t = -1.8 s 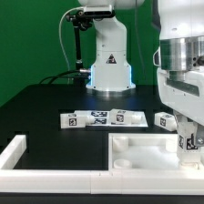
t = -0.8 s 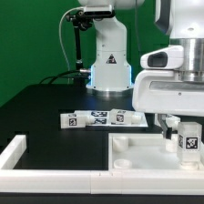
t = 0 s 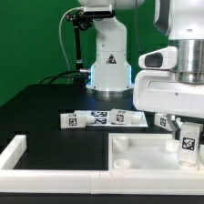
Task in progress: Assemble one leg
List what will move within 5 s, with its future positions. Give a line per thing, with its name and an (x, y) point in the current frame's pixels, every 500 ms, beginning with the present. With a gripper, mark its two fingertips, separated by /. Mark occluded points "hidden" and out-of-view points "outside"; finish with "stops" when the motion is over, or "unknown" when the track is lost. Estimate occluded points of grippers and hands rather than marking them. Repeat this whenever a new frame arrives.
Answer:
white table leg with tags: (190, 146) (189, 146) (190, 146) (192, 147) (192, 147) (192, 147) (188, 147) (190, 148) (193, 148) (194, 148) (195, 148)
gripper: (182, 139)/(198, 142) (182, 140)/(192, 145) (185, 139)/(189, 145) (176, 136)/outside (175, 139)/outside (185, 140)/(202, 143) (185, 140)/(196, 145) (192, 140)/(195, 146) (183, 138)/outside (175, 142)/outside (181, 143)/outside

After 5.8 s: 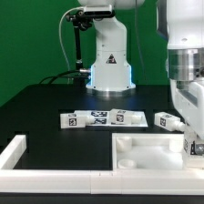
gripper: (194, 144)/(199, 150) (197, 143)/(199, 152) (184, 142)/outside (175, 144)/outside (185, 146)/(201, 149) (186, 144)/(192, 150) (185, 141)/(191, 153) (179, 139)/outside (175, 146)/outside (184, 147)/(202, 149) (187, 146)/(202, 150)

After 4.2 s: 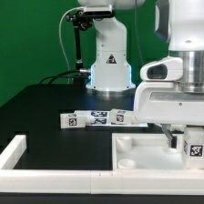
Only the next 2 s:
gripper: (174, 146)/outside (185, 146)/(202, 149) (190, 146)/(201, 151) (198, 147)/(197, 154) (196, 147)/(194, 154)

